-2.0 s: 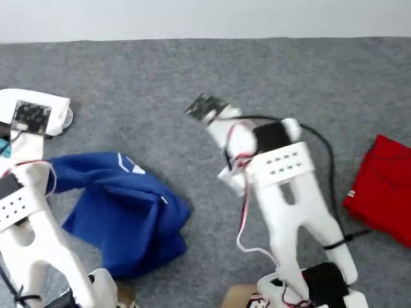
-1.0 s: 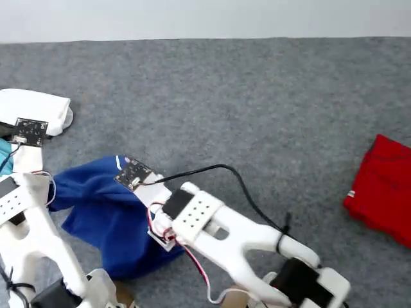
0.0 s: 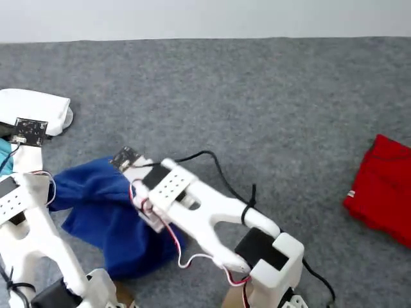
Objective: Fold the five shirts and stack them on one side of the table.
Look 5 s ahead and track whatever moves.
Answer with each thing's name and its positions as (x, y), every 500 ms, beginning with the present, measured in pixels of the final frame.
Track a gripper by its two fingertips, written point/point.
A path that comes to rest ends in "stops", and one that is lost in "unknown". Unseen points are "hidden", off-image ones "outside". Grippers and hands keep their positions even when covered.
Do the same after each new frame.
blue shirt: (118, 212) (137, 199) (158, 178) (179, 129) (179, 123) (145, 177) (137, 198) (135, 202) (132, 203) stops
left gripper: (37, 192)/(41, 193) (37, 171)/(41, 173) (45, 145)/(49, 146) (47, 94)/(53, 94) (43, 70)/(49, 71) (57, 81)/(63, 82) (58, 118)/(63, 120) (43, 155)/(48, 157) (29, 176)/(33, 177) stops
right gripper: (140, 194)/(144, 191) (177, 172)/(181, 169) (230, 145)/(234, 142) (286, 106)/(291, 103) (296, 109)/(304, 104) (287, 129)/(302, 119) (233, 163)/(247, 150) (178, 188)/(188, 171) (138, 200)/(143, 180) (120, 203)/(123, 185) (116, 200)/(118, 189)

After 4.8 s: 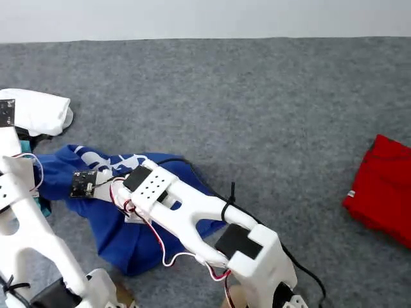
blue shirt: (132, 203) (131, 203) (130, 198) (134, 192) (139, 190) stops
left gripper: (27, 178)/(31, 179) (27, 178)/(31, 179) (26, 175)/(30, 177) (24, 170)/(28, 172) (23, 168)/(27, 169) (23, 168)/(27, 169) (24, 169)/(27, 170) (24, 169)/(28, 171) (24, 169)/(28, 170) (25, 168)/(28, 169) (28, 167)/(32, 168)
right gripper: (117, 203)/(120, 189) (114, 194)/(116, 189) (111, 173)/(112, 167) (138, 153)/(140, 147) (169, 145)/(173, 135) (156, 148)/(160, 132) (155, 156)/(157, 140) (157, 159)/(157, 146) (159, 160)/(158, 151) (159, 159)/(158, 154) (158, 156)/(158, 152)

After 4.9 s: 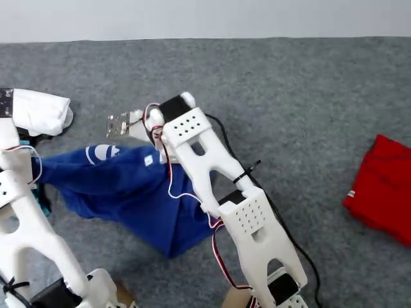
blue shirt: (138, 191) (139, 189) (140, 188) (139, 177) (145, 148) (135, 140) (150, 155) (86, 196) (61, 210) (80, 217) (88, 239)
left gripper: (28, 167)/(31, 168) (31, 167)/(35, 168) (35, 167)/(39, 168) (27, 152)/(32, 154) (30, 122)/(35, 122) (6, 122)/(7, 122) (0, 121)/(0, 121) (0, 141)/(0, 141) (0, 144)/(0, 144) (11, 163)/(12, 163) (28, 205)/(33, 204)
right gripper: (159, 157)/(158, 153) (158, 152)/(158, 147) (157, 147)/(157, 142) (158, 122)/(158, 117) (224, 82)/(227, 76) (286, 70)/(291, 64) (333, 95)/(340, 84) (378, 114)/(392, 102) (381, 117)/(395, 113) (301, 139)/(312, 129) (185, 170)/(192, 154)

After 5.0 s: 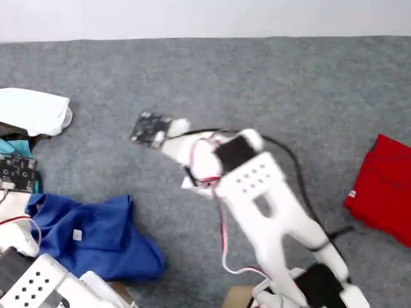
left gripper: (30, 207)/(35, 207) (31, 202)/(36, 202) (30, 202)/(35, 202) (29, 203)/(34, 202) (27, 204)/(32, 203) (17, 214)/(22, 212) (11, 226)/(16, 224) (5, 237)/(11, 235) (9, 233)/(14, 231) stops
right gripper: (177, 173)/(184, 156) (123, 218)/(126, 198) (115, 223)/(118, 203) (115, 221)/(117, 203) (115, 220)/(117, 202) (112, 212)/(118, 195) (107, 216)/(116, 201) (102, 222)/(113, 208) (90, 235)/(99, 219) (83, 239)/(90, 223) (81, 234)/(87, 217)

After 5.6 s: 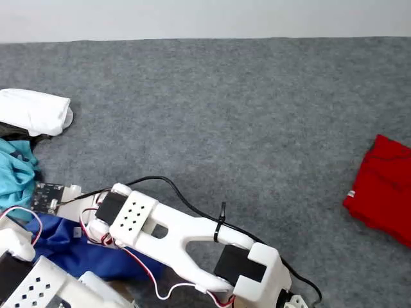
blue shirt: (86, 242) (86, 242) (86, 242) (86, 242) (93, 227) (100, 212) (110, 202) (116, 202) stops
left gripper: (11, 231)/(16, 228) (11, 231)/(16, 228) (11, 231)/(16, 228) (11, 231)/(16, 228) (15, 203)/(21, 200) (19, 175)/(25, 172) (34, 160)/(41, 157) (49, 163)/(55, 160) (51, 165)/(58, 162) stops
right gripper: (79, 228)/(83, 210) (79, 230)/(82, 217) (79, 232)/(81, 223) (78, 234)/(80, 229) (102, 199)/(104, 195) (125, 165)/(129, 160) (152, 144)/(156, 139) (170, 145)/(175, 137) (176, 148)/(182, 135) (173, 155)/(175, 141) (174, 154)/(174, 147)

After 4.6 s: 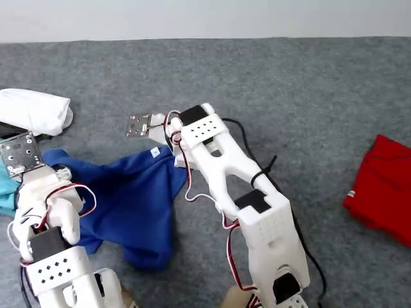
blue shirt: (118, 202) (118, 202) (118, 202) (118, 201) (115, 186) (112, 170) (119, 150) (142, 123) (162, 138) (178, 173) (183, 170)
left gripper: (52, 167)/(58, 164) (51, 167)/(58, 164) (51, 167)/(57, 164) (51, 167)/(57, 164) (32, 146)/(40, 143) (13, 125)/(23, 122) (2, 101)/(9, 98) (0, 74)/(3, 72) (0, 87)/(0, 85) (1, 114)/(4, 114) (18, 85)/(30, 92)
right gripper: (172, 157)/(173, 143) (175, 153)/(175, 148) (172, 149)/(172, 144) (170, 146)/(170, 142) (179, 123)/(180, 118) (188, 100)/(190, 95) (225, 82)/(229, 76) (304, 71)/(313, 63) (354, 101)/(365, 91) (376, 147)/(389, 135) (357, 141)/(367, 132)

